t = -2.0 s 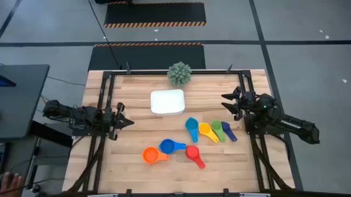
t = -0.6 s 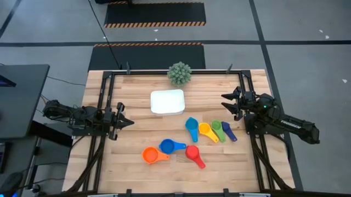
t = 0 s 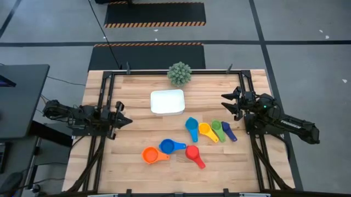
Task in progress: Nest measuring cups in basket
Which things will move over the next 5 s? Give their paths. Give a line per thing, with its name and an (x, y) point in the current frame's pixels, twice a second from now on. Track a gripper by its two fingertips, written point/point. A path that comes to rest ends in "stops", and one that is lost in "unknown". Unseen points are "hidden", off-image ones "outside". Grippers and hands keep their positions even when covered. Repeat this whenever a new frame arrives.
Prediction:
robot's left gripper: (132, 120)/(132, 121) (126, 112)/(126, 112) (117, 99)/(117, 99) (117, 90)/(117, 90) (122, 93)/(122, 94) (133, 99)/(132, 100) (145, 107)/(145, 110) (154, 117)/(154, 123) (165, 136)/(165, 143) (177, 148)/(179, 156) (176, 148)/(179, 156)
robot's right gripper: (221, 102)/(221, 95) (221, 102)/(222, 95) (230, 90)/(227, 87) (232, 85)/(228, 85) (232, 87)/(226, 88) (226, 91)/(222, 91) (221, 91)/(218, 89) (217, 95)/(214, 92) (217, 103)/(216, 98) (220, 119)/(217, 112) (221, 124)/(218, 117)

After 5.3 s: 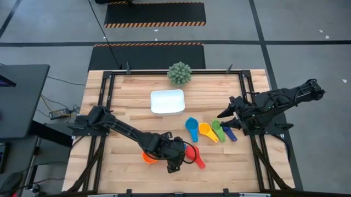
blue measuring cup: (172, 146) (172, 146) (172, 146) hidden hidden hidden (165, 148) (155, 152) stops
robot's left gripper: (176, 149)/(178, 157) (173, 149)/(175, 156) (173, 148)/(175, 154) (173, 149)/(174, 150) (172, 148)/(173, 149) (172, 145)/(172, 145) (164, 151)/(164, 152) (154, 158)/(154, 158) stops

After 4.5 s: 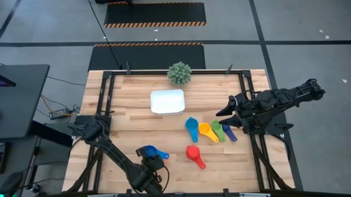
orange measuring cup: (155, 155) (154, 155) (153, 155) (152, 154) (152, 155) (152, 156) (158, 158) (165, 160) (169, 157) (171, 153) (171, 153)
blue measuring cup: (155, 153) (154, 153) (152, 153) (151, 153) (151, 154) (152, 155) (158, 157) (165, 159) (169, 156) (171, 152) (171, 152)
robot's left gripper: (154, 158)/(154, 159) (154, 159)/(155, 161) (152, 159)/(154, 163) (143, 153)/(144, 155) (144, 149)/(146, 153) (142, 149)/(145, 154) (148, 150)/(150, 153) (163, 150)/(165, 153) (166, 146)/(168, 149) (168, 143)/(170, 146) (174, 142)/(175, 146)
robot's right gripper: (219, 122)/(216, 115) (219, 122)/(216, 115) (219, 122)/(216, 115) (218, 123)/(215, 116) (215, 124)/(212, 117) (214, 123)/(212, 117) (214, 123)/(212, 116) (214, 123)/(212, 116) (215, 124)/(212, 117) (215, 124)/(212, 117) (216, 132)/(214, 125)

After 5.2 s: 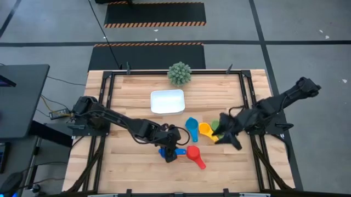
robot's left gripper: (177, 144)/(178, 148) (172, 143)/(173, 147) (163, 148)/(163, 150) (156, 148)/(156, 150) (155, 140)/(155, 142) (156, 137)/(156, 139) (156, 137)/(156, 139) (156, 137)/(156, 139) (156, 137)/(156, 139) (159, 145)/(159, 149) (163, 147)/(164, 155)
robot's right gripper: (215, 145)/(212, 137) (212, 165)/(209, 157) (200, 172)/(199, 162) (204, 176)/(201, 167) (205, 173)/(202, 165) (207, 170)/(204, 162) (204, 170)/(201, 164) (203, 168)/(201, 165) (202, 166)/(202, 166) (203, 166)/(203, 166) (201, 158)/(201, 158)

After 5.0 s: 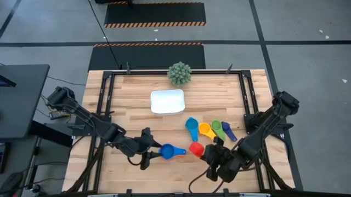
red measuring cup: (200, 152) (184, 150) (178, 149) (176, 148) (175, 148) (171, 150) (170, 154) stops
robot's left gripper: (163, 147)/(164, 155) (168, 143)/(169, 150) (166, 140)/(167, 147) (167, 138)/(168, 143) (167, 140)/(167, 141) (161, 148)/(161, 148) (163, 149)/(164, 149) (165, 148)/(165, 148) (163, 148)/(163, 148) (162, 146)/(164, 150) (168, 148)/(169, 153)
robot's right gripper: (201, 158)/(201, 158) (186, 154)/(186, 154) (181, 150)/(181, 150) (179, 147)/(179, 147) (178, 146)/(179, 145) (188, 145)/(192, 140) (209, 136)/(215, 129) (214, 136)/(218, 129) (213, 136)/(218, 129) (212, 137)/(216, 129) (212, 145)/(214, 136)

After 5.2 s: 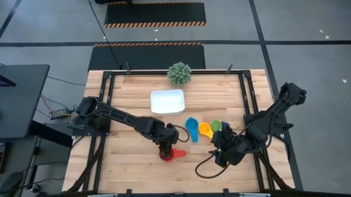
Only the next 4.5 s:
blue measuring cup: (172, 154) (172, 154) (172, 154) (173, 154) (178, 151) (180, 149) stops
red measuring cup: (172, 154) (172, 154) (172, 154) (173, 153) (178, 151) (181, 149) stops
robot's left gripper: (167, 143)/(168, 148) (166, 144)/(167, 150) (166, 145)/(167, 151) (170, 146)/(170, 150) (179, 141)/(179, 145) (179, 140)/(179, 144) (182, 134)/(182, 140) (191, 121)/(190, 127) (189, 118)/(188, 124) (184, 124)/(183, 130)
robot's right gripper: (209, 153)/(212, 143) (206, 156)/(209, 147) (206, 156)/(208, 147) (206, 157)/(208, 148) (205, 157)/(208, 148) (206, 156)/(209, 148) (213, 147)/(217, 139) (211, 145)/(213, 137) (211, 130)/(214, 124) (212, 126)/(215, 121)

